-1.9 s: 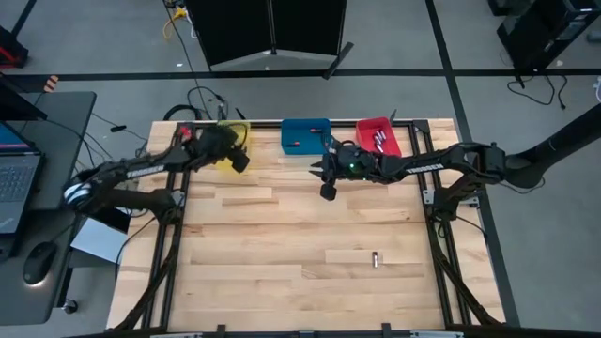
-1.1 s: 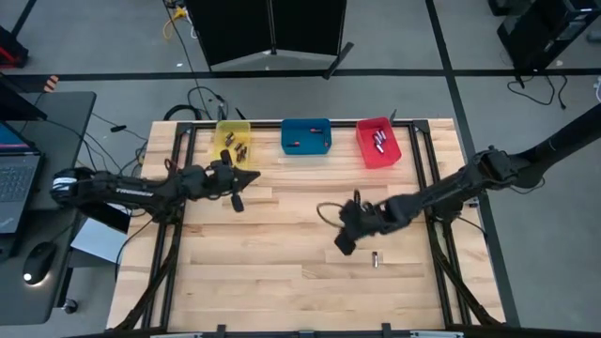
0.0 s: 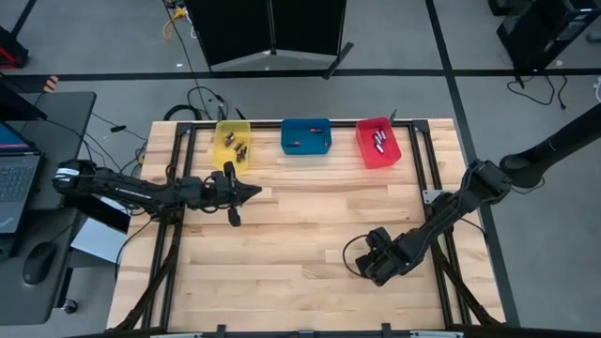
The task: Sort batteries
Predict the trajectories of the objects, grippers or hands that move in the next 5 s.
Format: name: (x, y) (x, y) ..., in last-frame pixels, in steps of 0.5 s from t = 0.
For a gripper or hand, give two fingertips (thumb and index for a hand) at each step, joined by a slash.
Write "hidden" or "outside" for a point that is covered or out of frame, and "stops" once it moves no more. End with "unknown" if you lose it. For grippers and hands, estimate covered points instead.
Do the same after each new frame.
robot's left gripper: (262, 189)/(262, 190) (262, 189)/(262, 190) (262, 193)/(263, 194) (262, 192)/(262, 193) (262, 191)/(262, 192) (262, 191)/(262, 192) (262, 191)/(262, 192) (262, 187)/(262, 187) (253, 192)/(253, 192) (245, 190)/(245, 190) (234, 183)/(234, 184)
robot's right gripper: (374, 260)/(380, 257) (372, 257)/(374, 255) (363, 183)/(365, 181) (374, 140)/(377, 139) (374, 142)/(376, 141) (372, 143)/(378, 141) (370, 145)/(373, 143) (345, 158)/(345, 158) (352, 176)/(352, 176) (359, 184)/(359, 183) (363, 184)/(363, 184)

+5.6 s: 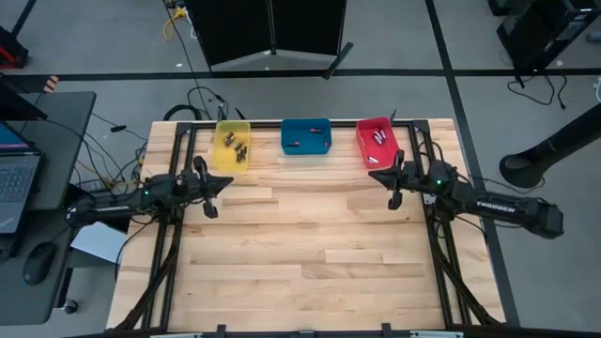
human hand: outside outside outside outside outside outside outside outside (3, 265)/(15, 254) (10, 263)/(27, 250) (13, 264)/(30, 250)

